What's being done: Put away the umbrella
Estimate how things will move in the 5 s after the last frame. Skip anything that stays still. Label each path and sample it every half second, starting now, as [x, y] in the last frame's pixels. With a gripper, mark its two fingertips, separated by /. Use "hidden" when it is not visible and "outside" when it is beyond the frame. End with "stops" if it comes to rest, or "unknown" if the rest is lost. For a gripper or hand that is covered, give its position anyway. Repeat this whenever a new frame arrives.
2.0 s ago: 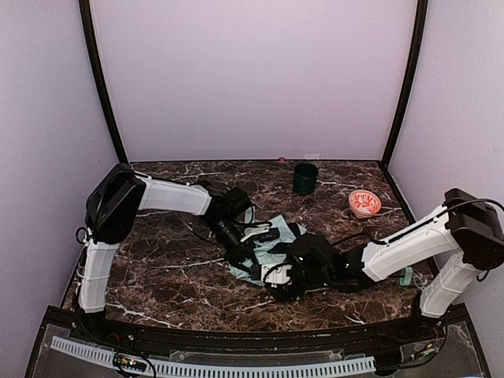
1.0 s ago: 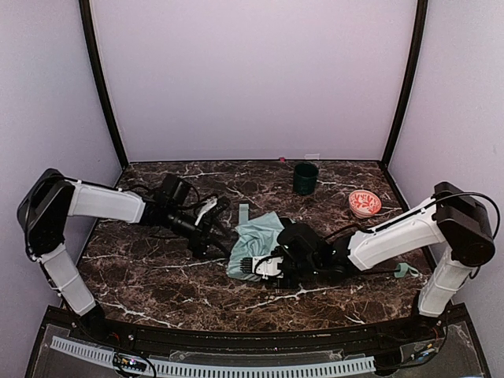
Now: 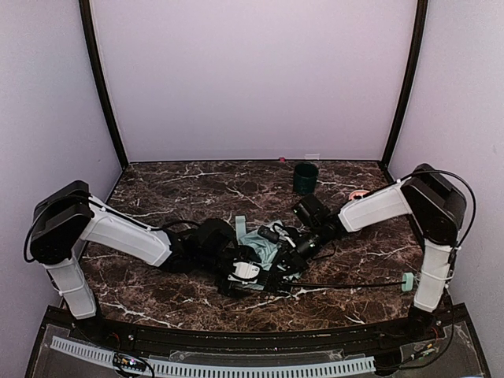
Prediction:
mint green folding umbrella: [276, 258] [279, 256] [277, 254] [276, 254] [275, 256] [276, 245] [280, 223] [282, 202] [288, 212] [286, 225] [284, 214]
robot's left gripper: [260, 263]/[251, 294] [263, 271]/[259, 285] [257, 272]/[255, 282] [255, 274]/[254, 280] [253, 277]/[251, 282] [249, 263]/[248, 276] [232, 210]/[238, 235] [249, 226]/[249, 226] [277, 248]/[277, 248] [261, 254]/[261, 254] [255, 260]/[255, 260]
robot's right gripper: [269, 276]/[269, 275] [276, 265]/[277, 259] [294, 248]/[299, 234] [273, 288]/[272, 255] [273, 284]/[271, 254] [272, 273]/[272, 263] [288, 219]/[293, 210] [291, 207]/[296, 198] [287, 210]/[293, 205] [278, 229]/[299, 212] [293, 235]/[310, 221]

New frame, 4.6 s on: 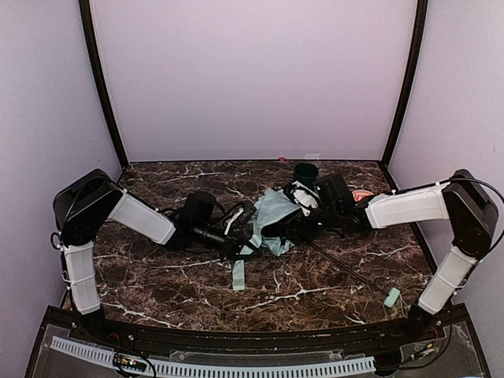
mint green folding umbrella: [286, 225] [283, 210] [281, 194] [278, 178] [270, 205] [259, 244] [256, 267] [251, 276] stops
robot's left gripper: [261, 255]/[261, 255] [253, 258]/[254, 258] [247, 263]/[247, 264] [247, 257]/[247, 257] [240, 233]/[240, 234] [246, 220]/[246, 221] [246, 229]/[246, 229] [240, 213]/[242, 228] [192, 163]/[209, 184] [228, 167]/[236, 209] [241, 254]/[242, 266]
robot's right gripper: [280, 231]/[300, 213] [296, 246]/[310, 235] [304, 248]/[305, 247] [307, 212]/[307, 211] [307, 251]/[307, 249] [303, 293]/[302, 290] [301, 306]/[300, 304] [296, 310]/[295, 308] stops

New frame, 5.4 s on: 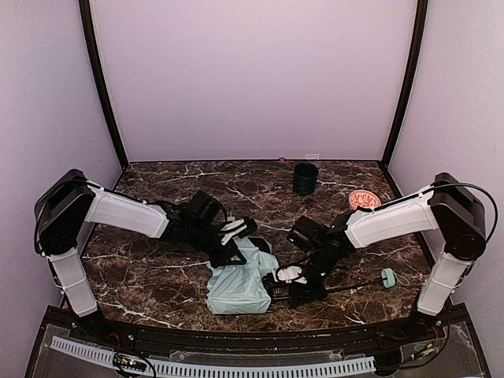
mint green folding umbrella: [250, 277] [252, 274] [252, 273] [252, 272] [253, 266] [256, 262] [261, 260] [267, 258] [269, 260] [278, 256] [280, 252]
robot's left gripper: [244, 260]/[244, 260] [244, 261]/[245, 261] [245, 261]/[245, 261] [245, 260]/[245, 261] [215, 220]/[225, 229] [216, 220]/[220, 246] [234, 264]/[232, 294] [242, 255]/[242, 286] [246, 260]/[242, 294] [258, 264]/[255, 281] [260, 265]/[259, 275]
robot's right gripper: [292, 306]/[292, 304] [297, 297]/[294, 278] [263, 300]/[262, 268] [251, 305]/[251, 281] [252, 292]/[252, 282] [253, 288]/[253, 281] [253, 285]/[253, 280] [257, 279]/[257, 274] [262, 284]/[262, 280] [271, 277]/[273, 270] [287, 269]/[291, 249]

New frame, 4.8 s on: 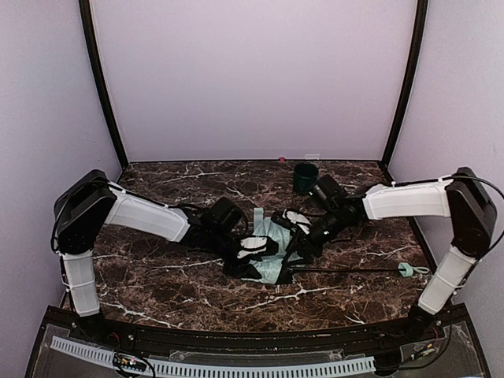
mint green folding umbrella: [280, 254] [279, 250] [276, 251] [273, 252] [271, 254] [269, 255] [272, 255] [277, 253] [278, 261] [275, 262] [272, 263]
robot's left gripper: [259, 266]/[258, 279] [260, 265]/[260, 273] [259, 265]/[259, 271] [256, 263]/[255, 273] [222, 234]/[225, 260] [247, 257]/[241, 292] [243, 263]/[241, 277] [252, 267]/[251, 277] [253, 273]/[253, 280] [251, 276]/[251, 282] [250, 277]/[250, 283]
robot's right gripper: [284, 264]/[287, 252] [280, 293]/[281, 263] [274, 276]/[274, 256] [274, 272]/[274, 264] [271, 279]/[271, 272] [264, 279]/[264, 275] [265, 279]/[265, 275] [284, 269]/[286, 253] [285, 277]/[287, 252] [276, 291]/[274, 260] [272, 281]/[271, 257]

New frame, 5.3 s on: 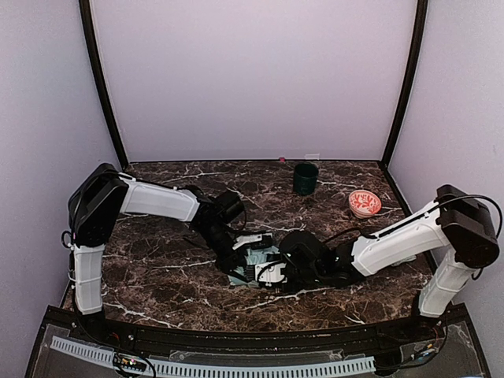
mint green folding umbrella: [270, 265] [267, 267] [264, 268] [265, 274] [268, 275] [272, 273] [272, 271] [271, 271] [276, 251] [282, 230] [282, 210]
robot's left gripper: [248, 277]/[248, 282] [226, 246]/[228, 272] [240, 253]/[236, 287] [242, 262]/[236, 294] [246, 273]/[243, 287] [251, 274]/[249, 286] [251, 275]/[249, 286] [251, 276]/[249, 286] [247, 268]/[245, 286] [231, 231]/[238, 262] [252, 227]/[255, 255]
robot's right gripper: [270, 275]/[269, 263] [266, 278]/[266, 266] [261, 278]/[262, 272] [263, 282]/[263, 278] [267, 281]/[269, 275] [287, 263]/[290, 248] [281, 295]/[281, 258] [272, 287]/[271, 258] [271, 278]/[271, 269] [281, 248]/[284, 239] [285, 213]/[288, 203]

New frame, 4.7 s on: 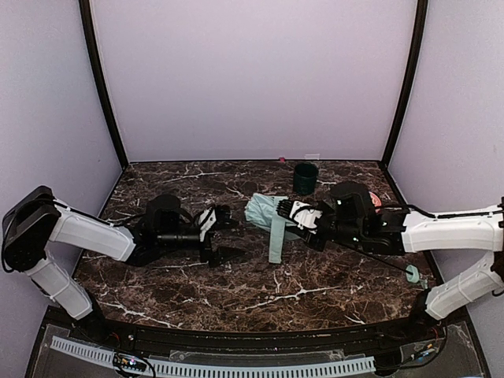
mint green folding umbrella: [284, 220] [279, 201] [276, 193] [283, 192] [291, 190] [284, 215] [278, 240] [278, 250] [277, 261] stops
robot's left gripper: [238, 225]/[245, 252] [264, 231]/[265, 261] [276, 227]/[278, 249] [280, 243]/[280, 243] [262, 243]/[262, 243] [265, 209]/[265, 210] [269, 207]/[269, 208] [261, 229]/[260, 230] [263, 259]/[263, 259] [259, 261]/[258, 261] [255, 274]/[255, 275]
robot's right gripper: [286, 227]/[290, 218] [284, 206]/[287, 196] [281, 199]/[285, 189] [281, 198]/[285, 187] [303, 188]/[307, 179] [297, 215]/[294, 204] [277, 272]/[275, 262] [270, 264]/[271, 256] [270, 270]/[273, 265] [271, 267]/[274, 262] [271, 265]/[278, 257]

